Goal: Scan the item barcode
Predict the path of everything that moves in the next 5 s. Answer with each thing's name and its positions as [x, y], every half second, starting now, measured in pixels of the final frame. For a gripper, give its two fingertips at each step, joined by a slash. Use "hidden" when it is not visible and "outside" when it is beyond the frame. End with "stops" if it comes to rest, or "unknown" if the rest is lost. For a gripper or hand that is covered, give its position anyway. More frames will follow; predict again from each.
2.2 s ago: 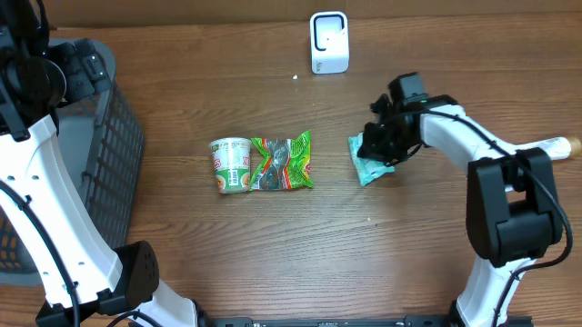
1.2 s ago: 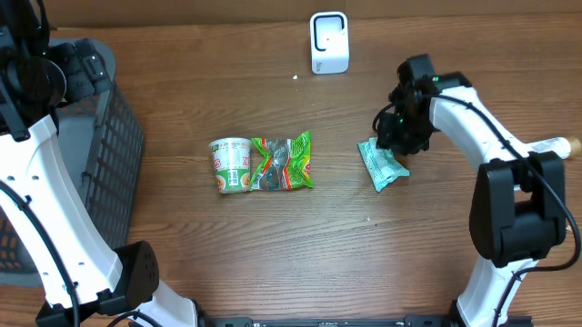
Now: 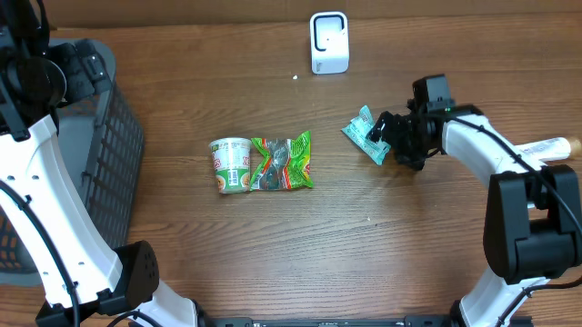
small teal packet: [366, 135] [359, 137] [346, 91] [335, 35] hidden [350, 11] [343, 12] [341, 15] [341, 15] [397, 47] [481, 94]
robot's right gripper: [368, 138]/[396, 156] [373, 141]/[374, 141] [380, 123]/[380, 124] [367, 2]/[367, 2] [362, 4]/[362, 4] [354, 16]/[354, 16] [348, 16]/[348, 16] [347, 18]/[347, 18] [346, 16]/[346, 16] [352, 44]/[352, 43] [492, 108]/[492, 108]

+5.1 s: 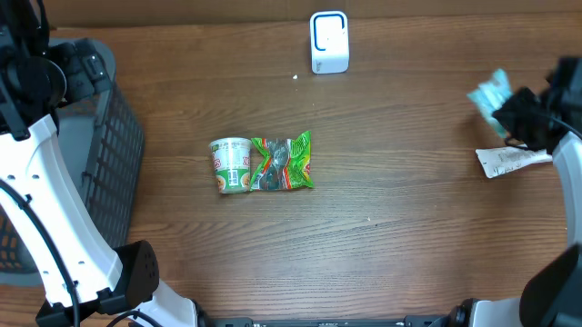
small teal packet: [492, 100] hidden hidden hidden [515, 124] [515, 124] [515, 124] [515, 124] hidden hidden [515, 124]
green snack bag: [282, 163] [282, 163] [282, 163] [282, 163] [278, 168] [290, 169] [324, 161] [348, 159] [355, 141] [357, 135] [364, 117]
robot's right gripper: [505, 115]/[505, 116] [506, 109]/[526, 135] [388, 100]/[416, 108] [298, 145]/[330, 138] [277, 157]/[300, 153] [287, 170]/[288, 170] [344, 138]/[345, 138] [357, 151]/[357, 151] [362, 138]/[363, 138] [368, 127]/[368, 127] [359, 123]/[359, 123]

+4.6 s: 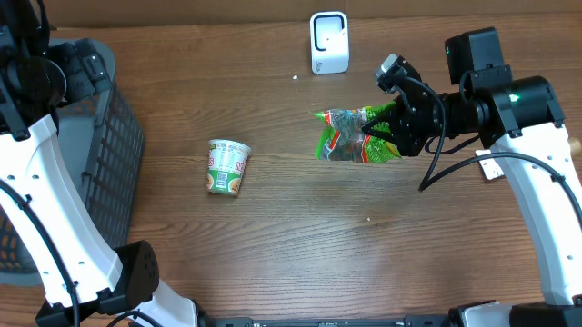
green snack bag: [357, 134] [366, 113] [423, 76] hidden hidden [344, 18] [316, 23] [324, 23] [333, 53] [452, 74] [495, 132]
robot's right gripper: [366, 128]/[366, 128] [378, 110]/[378, 110] [438, 79]/[438, 79] [370, 55]/[370, 55] [354, 11]/[354, 11] [341, 18]/[341, 18] [313, 21]/[313, 21] [320, 22]/[320, 22] [321, 47]/[321, 47] [468, 77]/[468, 77] [554, 164]/[554, 164]

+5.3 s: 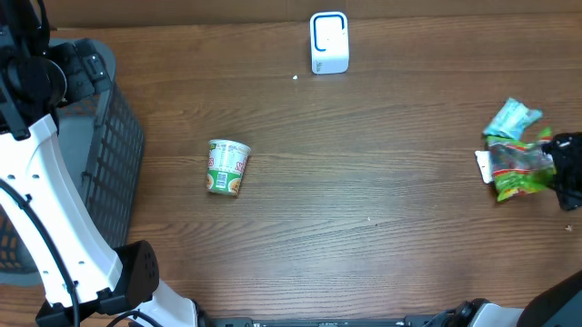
green snack bag: [520, 166] [484, 183] stops
green and white noodle cup: [227, 167] [227, 167] [227, 167] [226, 167] [225, 165] [234, 163] [240, 158] [237, 156] [256, 162] [292, 174] [329, 187]
robot's right gripper: [547, 150]/[560, 185] [505, 92]/[536, 124] [270, 113]/[303, 114] [225, 145]/[256, 145] [217, 145]/[249, 153] [235, 142]/[262, 149] [259, 158]/[290, 153] [202, 142]/[215, 133] [213, 153]/[229, 138] [263, 147]/[286, 133] [357, 128]/[387, 124]

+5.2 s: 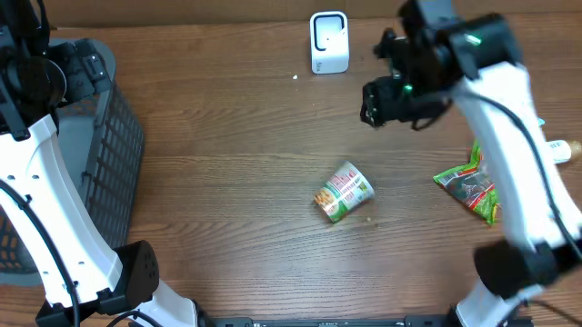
green and white noodle cup: [344, 192] [346, 196] [349, 200] [342, 190] [344, 191] [339, 194] [338, 189] [337, 183] [345, 179] [366, 177] [373, 176]
robot's right gripper: [363, 121]/[395, 114] [337, 167]/[366, 152] [317, 174]/[350, 156] [346, 155]/[381, 139] [347, 149]/[383, 150] [336, 176]/[370, 194] [328, 172]/[360, 188] [321, 174]/[352, 176] [335, 178]/[368, 174] [353, 172]/[391, 164] [359, 156]/[398, 148]

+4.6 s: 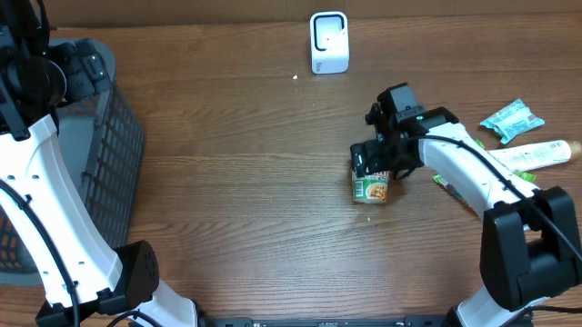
green and white noodle cup: [370, 176] [374, 176] [375, 175] [369, 175] [365, 174] [370, 177] [364, 174] [339, 163] [348, 124] [349, 79] [350, 34]
robot's right gripper: [355, 167]/[394, 159] [361, 154]/[400, 146] [359, 159]/[394, 155] [358, 165]/[396, 162] [361, 124]/[403, 133] [356, 156]/[396, 170] [356, 161]/[389, 170] [326, 148]/[342, 152] [346, 113]/[343, 121] [320, 92]/[332, 95] [313, 70]/[348, 59]

